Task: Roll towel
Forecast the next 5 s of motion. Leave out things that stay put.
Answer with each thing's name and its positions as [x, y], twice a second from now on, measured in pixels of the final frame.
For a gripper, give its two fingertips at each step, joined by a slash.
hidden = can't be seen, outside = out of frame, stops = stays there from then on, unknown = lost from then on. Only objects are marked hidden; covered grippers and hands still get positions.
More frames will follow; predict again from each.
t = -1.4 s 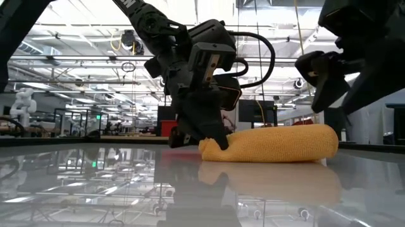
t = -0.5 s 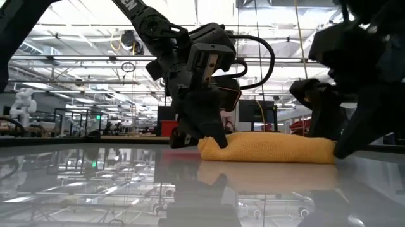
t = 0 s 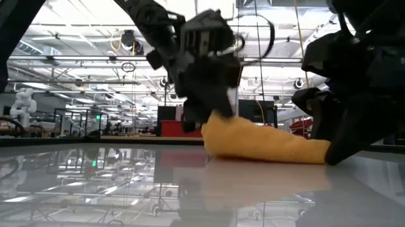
yellow towel: [262, 143] [262, 145] [262, 147] [262, 148] [262, 143] [259, 140] [253, 140] [246, 144] stops
robot's left gripper: [225, 133]/[228, 118] [225, 84]/[218, 68] [231, 117]/[215, 118] [223, 152]/[210, 160] [220, 154]/[219, 154] [213, 125]/[212, 122] [204, 145]/[204, 143] [200, 149]/[201, 147] [201, 149]/[201, 147] [202, 147]/[203, 145] [205, 143]/[206, 142]
robot's right gripper: [328, 164]/[312, 159] [316, 163]/[313, 162] [312, 164]/[310, 163] [313, 164]/[310, 164] [315, 155]/[313, 155] [315, 137]/[314, 138] [303, 128]/[303, 130] [305, 141]/[307, 150] [335, 101]/[318, 115] [332, 106]/[306, 106] [303, 129]/[285, 122]

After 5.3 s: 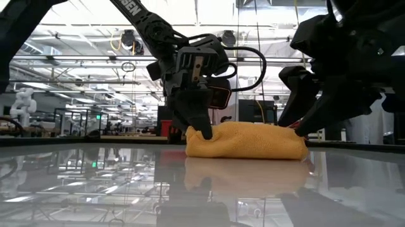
yellow towel: [247, 141] [247, 141] [246, 142] [234, 143] [240, 142] [244, 144] [247, 145] [250, 147] [256, 145] [258, 138] [251, 134]
robot's left gripper: [207, 141]/[207, 139] [206, 139]/[207, 137] [206, 139]/[207, 137] [202, 144]/[203, 138] [190, 121]/[189, 105] [211, 99]/[199, 93] [202, 137]/[181, 141] [200, 154]/[193, 158] [200, 152]/[200, 151] [199, 131]/[199, 129] [194, 138]/[194, 137]
robot's right gripper: [295, 131]/[280, 125] [296, 132]/[280, 127] [300, 145]/[284, 138] [283, 162]/[277, 158] [299, 169]/[298, 169] [298, 163]/[298, 164] [294, 160]/[293, 161] [290, 157]/[290, 158] [300, 155]/[300, 157] [309, 131]/[308, 133] [300, 124]/[300, 128]

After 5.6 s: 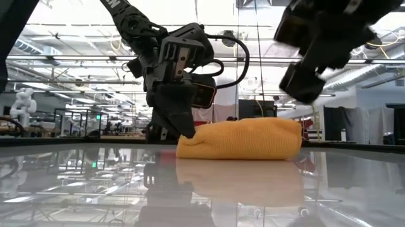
yellow towel: [240, 139] [239, 140] [237, 141] [239, 141] [247, 139] [254, 140] [254, 139] [253, 140] [255, 143] [256, 146] [257, 143]
robot's left gripper: [189, 139]/[189, 138] [190, 139]/[190, 138] [190, 138]/[190, 137] [190, 138]/[190, 137] [187, 131]/[187, 130] [185, 143]/[188, 130] [198, 110]/[196, 85] [221, 92]/[210, 92] [209, 143]/[193, 147] [204, 162]/[201, 164] [215, 157]/[214, 157]
robot's right gripper: [303, 69]/[290, 92] [311, 92]/[290, 93] [289, 133]/[274, 126] [281, 147]/[280, 147] [302, 138]/[302, 138] [300, 138]/[300, 138] [303, 141]/[303, 142] [298, 139]/[298, 140] [298, 139]/[298, 140] [299, 133]/[299, 142] [299, 82]/[288, 101]

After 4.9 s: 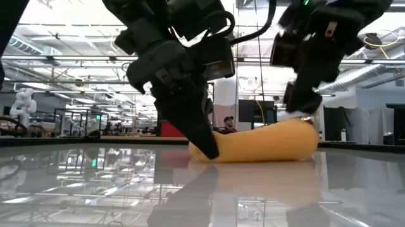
yellow towel: [256, 143] [258, 143] [255, 144] [248, 141] [275, 143] [273, 141] [278, 142] [278, 142] [278, 146] [280, 143] [283, 139]
robot's left gripper: [210, 160]/[210, 160] [216, 151]/[215, 151] [217, 147]/[216, 146] [217, 133]/[217, 132] [200, 150]/[199, 148] [202, 138]/[202, 134] [222, 86]/[209, 63] [230, 100]/[213, 94] [221, 142]/[206, 143] [218, 162]/[216, 162] [230, 150]/[230, 149]
robot's right gripper: [296, 92]/[289, 112] [327, 92]/[300, 99] [316, 144]/[289, 138] [296, 164]/[283, 160] [327, 154]/[325, 156] [321, 148]/[321, 152] [325, 155]/[325, 158] [315, 155]/[316, 158] [312, 153]/[312, 156] [317, 131]/[313, 148] [344, 76]/[313, 96]

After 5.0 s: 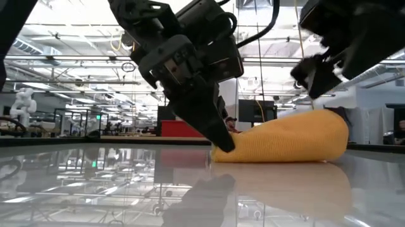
yellow towel: [283, 139] [278, 140] [268, 143] [270, 142] [287, 138] [286, 140] [284, 141] [284, 142] [286, 140] [289, 138] [289, 138]
robot's left gripper: [230, 150]/[230, 149] [229, 142]/[229, 142] [227, 137]/[227, 136] [216, 138]/[216, 137] [213, 127]/[213, 127] [221, 136]/[221, 135] [215, 156]/[219, 148] [211, 156]/[216, 144] [192, 126]/[194, 115] [192, 57]/[189, 42] [165, 44]/[165, 29]
robot's right gripper: [344, 76]/[313, 96] [346, 122]/[314, 118] [327, 158]/[300, 146] [330, 162]/[329, 162] [347, 136]/[346, 137] [331, 141]/[331, 142] [337, 165]/[335, 169] [322, 129]/[318, 140] [324, 80]/[318, 97] [338, 28]/[324, 48] [333, 7]/[322, 21]

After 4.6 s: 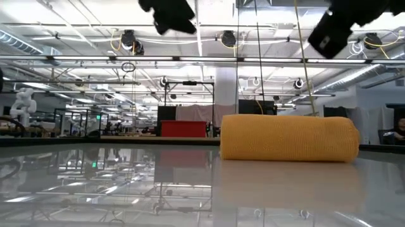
robot's left gripper: [195, 37]/[192, 23] [157, 56]/[157, 41] [133, 99]/[135, 89] [124, 105]/[126, 95] stops
robot's right gripper: [332, 14]/[318, 33] [334, 18]/[323, 31] [327, 65]/[318, 74] [324, 67]/[316, 74] stops

